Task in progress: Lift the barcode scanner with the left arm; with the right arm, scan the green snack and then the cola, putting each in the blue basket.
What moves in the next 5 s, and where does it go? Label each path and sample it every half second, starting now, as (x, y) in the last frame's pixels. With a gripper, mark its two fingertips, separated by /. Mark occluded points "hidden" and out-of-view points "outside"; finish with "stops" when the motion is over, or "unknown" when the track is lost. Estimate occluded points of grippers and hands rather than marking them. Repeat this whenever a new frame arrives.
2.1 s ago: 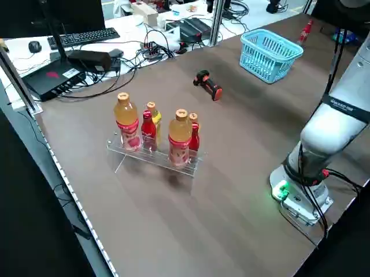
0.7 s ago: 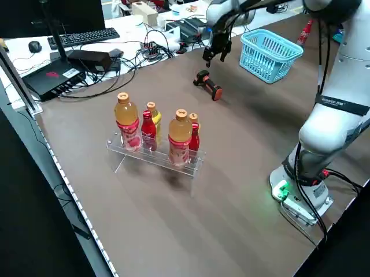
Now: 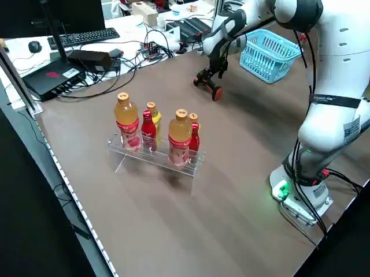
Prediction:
black and orange barcode scanner: (208, 85) (208, 85) (208, 84) (207, 79) (207, 73) (211, 63) (237, 33) (251, 23) (266, 12) (270, 7) (269, 7)
left gripper: (206, 83)/(220, 78) (206, 86)/(218, 82) (205, 88)/(216, 84) (206, 84)/(215, 79) (207, 79)/(214, 75) (212, 69)/(219, 66) (235, 40)/(242, 37) (249, 29)/(256, 27) (263, 19)/(270, 16) (268, 14)/(275, 12) (267, 14)/(274, 11)
right gripper: outside outside outside outside outside outside outside outside (288, 36)/(294, 33) (288, 39)/(294, 37) (288, 44)/(294, 42)

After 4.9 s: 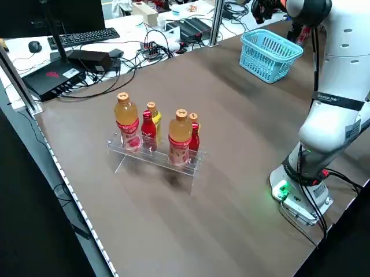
black and orange barcode scanner: (269, 7) (270, 6) (271, 5) (271, 5) (271, 4) (274, 4) (278, 5) stops
green snack packet: hidden hidden hidden hidden (287, 20) hidden hidden hidden hidden hidden (278, 29)
left gripper: (267, 14)/(273, 11) (268, 13)/(275, 10) (268, 12)/(275, 9) (268, 11)/(275, 9) (268, 11)/(275, 8) (272, 11)/(279, 8) (276, 11)/(283, 8) stops
right gripper: (288, 44)/(294, 42) (288, 44)/(293, 43) (287, 38)/(292, 38) (287, 30)/(291, 30) (286, 21)/(290, 22) (290, 15)/(294, 15) (293, 11)/(298, 12) (294, 12)/(299, 13) (291, 15)/(296, 15) (284, 20)/(289, 21) (277, 26)/(282, 27)

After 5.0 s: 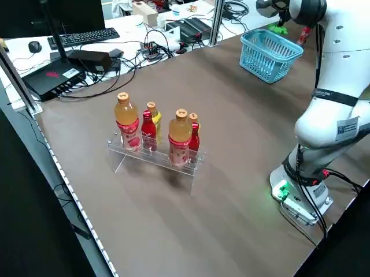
black and orange barcode scanner: (281, 5) (276, 6) (270, 7) (269, 8) (269, 9) (269, 9) (269, 9) (270, 9) (271, 10) (276, 12) (283, 14)
green snack packet: (278, 29) (273, 44) (268, 60) stops
red-labelled cola bottle: (304, 34) (304, 34) (304, 34) (304, 34) (304, 34) (304, 34) (303, 34) (301, 32) (297, 28) hidden hidden
left gripper: (279, 12)/(286, 9) (273, 13)/(280, 9) (268, 14)/(275, 10) (268, 14)/(274, 11) (268, 15)/(274, 11) (268, 15)/(274, 12) (268, 15)/(274, 12) (268, 16)/(275, 12) (269, 16)/(276, 13) (274, 18)/(280, 15) (281, 20)/(287, 16)
right gripper: (277, 26)/(282, 27) (285, 23)/(293, 25) (293, 21)/(304, 23) (297, 24)/(308, 27) (301, 28)/(312, 31) (302, 28)/(311, 31) (302, 28)/(310, 31) (300, 26)/(307, 29) (296, 22)/(304, 25) (296, 17)/(304, 20) (297, 11)/(304, 14)

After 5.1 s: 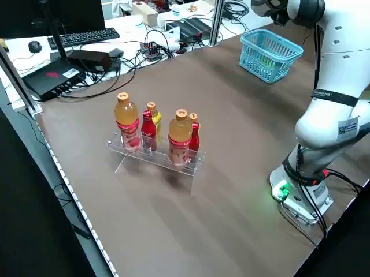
black and orange barcode scanner: (284, 14) (269, 20) (254, 27) (238, 39) (223, 64) (214, 78) (214, 82) (213, 86) stops
red-labelled cola bottle: hidden hidden hidden (284, 46) (281, 53) (279, 57) stops
left gripper: (283, 21)/(288, 17) (268, 27)/(272, 22) (254, 32)/(256, 27) (239, 45)/(240, 39) (225, 69)/(223, 63) (214, 76)/(214, 71) (207, 64)/(214, 60) (200, 53)/(214, 49) outside outside outside
right gripper: (297, 10)/(305, 13) (293, 20)/(300, 23) (288, 31)/(296, 33) (284, 40)/(291, 42) (280, 46)/(288, 49) (278, 50)/(286, 51) (278, 49)/(286, 50) (278, 49)/(287, 48) outside outside outside

